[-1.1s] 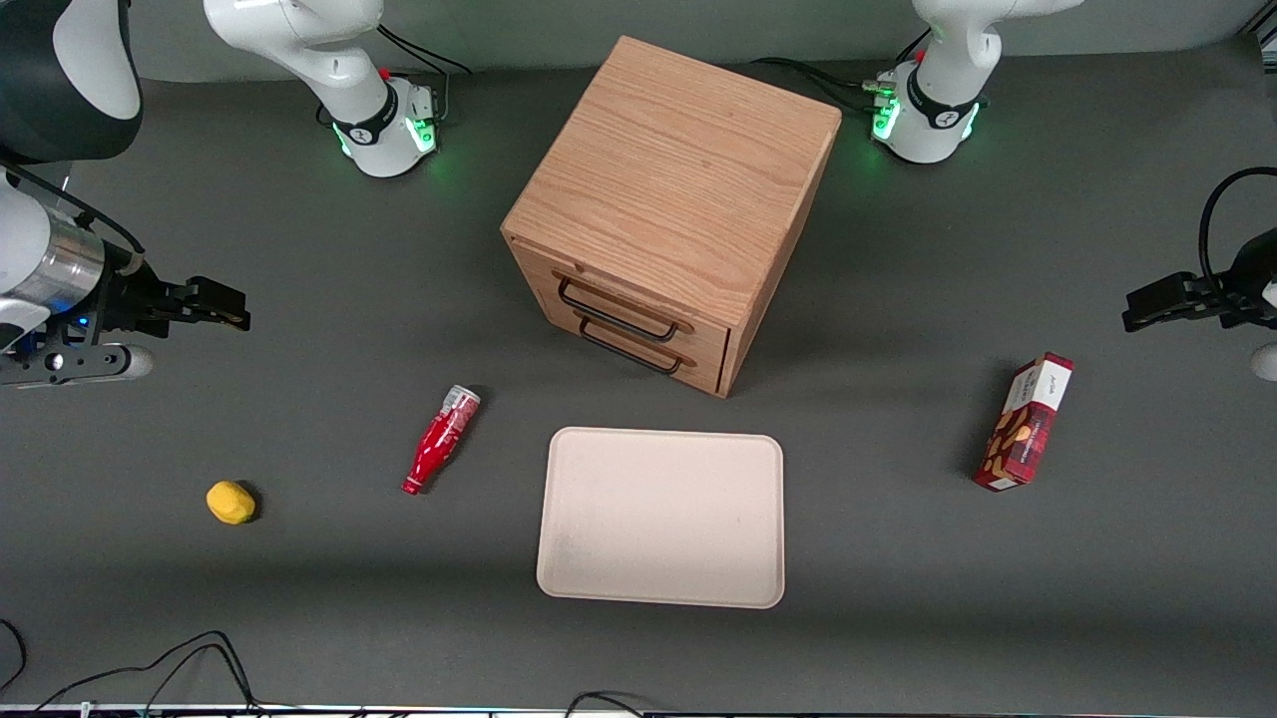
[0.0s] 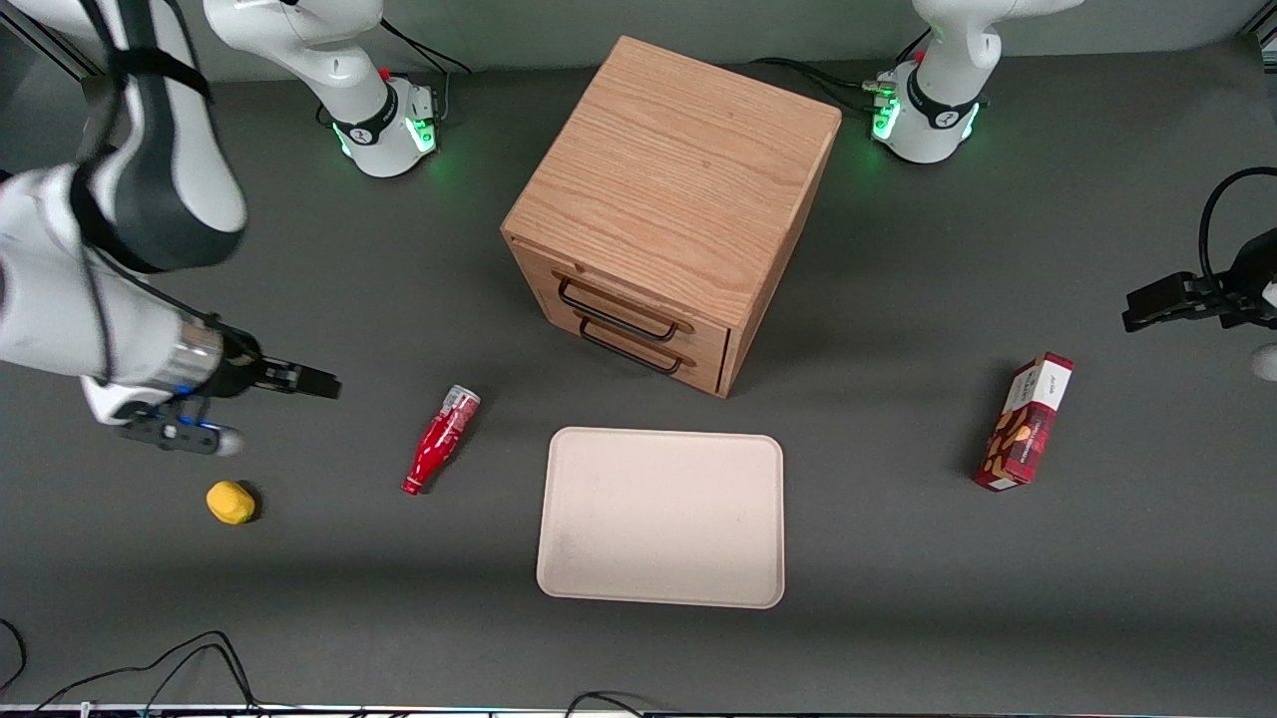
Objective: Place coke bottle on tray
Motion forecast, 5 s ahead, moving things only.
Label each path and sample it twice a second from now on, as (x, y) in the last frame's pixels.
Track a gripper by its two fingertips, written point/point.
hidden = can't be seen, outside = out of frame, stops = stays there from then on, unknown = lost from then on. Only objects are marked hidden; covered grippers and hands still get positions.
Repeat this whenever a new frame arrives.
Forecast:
red coke bottle: (441, 439) (441, 439) (441, 439) (441, 439) (443, 440) (438, 441) (392, 422) (385, 439) (406, 477) (462, 494) (525, 507)
gripper: (277, 380)/(335, 390) (372, 425)/(420, 443) (417, 433)/(460, 454) (426, 430)/(469, 449) (433, 430)/(467, 445) (436, 435)/(462, 445) (397, 415)/(426, 427) (314, 387)/(350, 400) (374, 457)/(411, 467) (522, 499)/(555, 503) (545, 503)/(577, 503)

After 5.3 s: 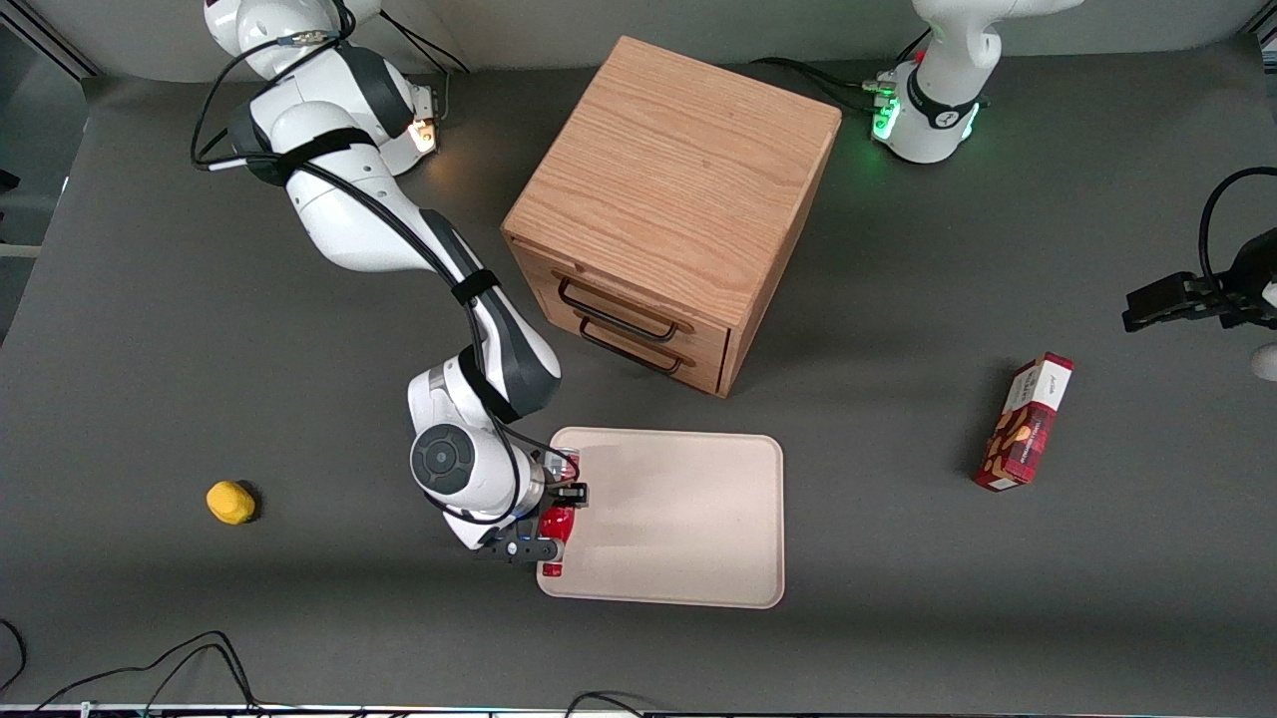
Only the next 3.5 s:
gripper: (547, 503)/(578, 502) (553, 510)/(585, 509) (543, 510)/(596, 509) (543, 511)/(595, 511) (524, 502)/(579, 502) (393, 441)/(455, 443) (211, 341)/(282, 343) (161, 307)/(238, 310)

